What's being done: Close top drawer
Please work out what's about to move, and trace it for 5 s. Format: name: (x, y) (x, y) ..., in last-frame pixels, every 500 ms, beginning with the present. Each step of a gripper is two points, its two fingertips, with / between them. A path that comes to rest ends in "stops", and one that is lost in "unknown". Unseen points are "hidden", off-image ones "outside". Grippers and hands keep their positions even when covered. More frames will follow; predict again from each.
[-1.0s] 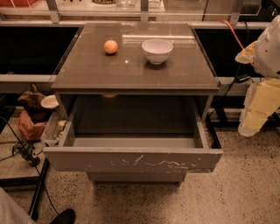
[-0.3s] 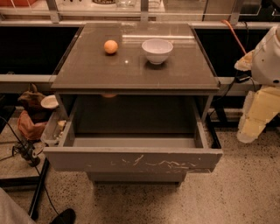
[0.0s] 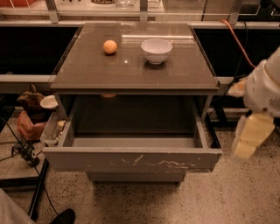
scratched gray drawer: (133, 137) (133, 137) (133, 137) (133, 137) (133, 137) (133, 133) (133, 128) (133, 127) (133, 123) (133, 120) (133, 116)
robot gripper: (228, 92)/(238, 160) (213, 125)/(223, 187) (211, 132)/(220, 191) (197, 153)/(206, 207) (178, 166)/(190, 213) (170, 164)/(181, 207) (166, 153)/(173, 200) (166, 152)/(174, 197) (167, 142)/(174, 184) (168, 131)/(175, 172) (170, 119)/(176, 160)

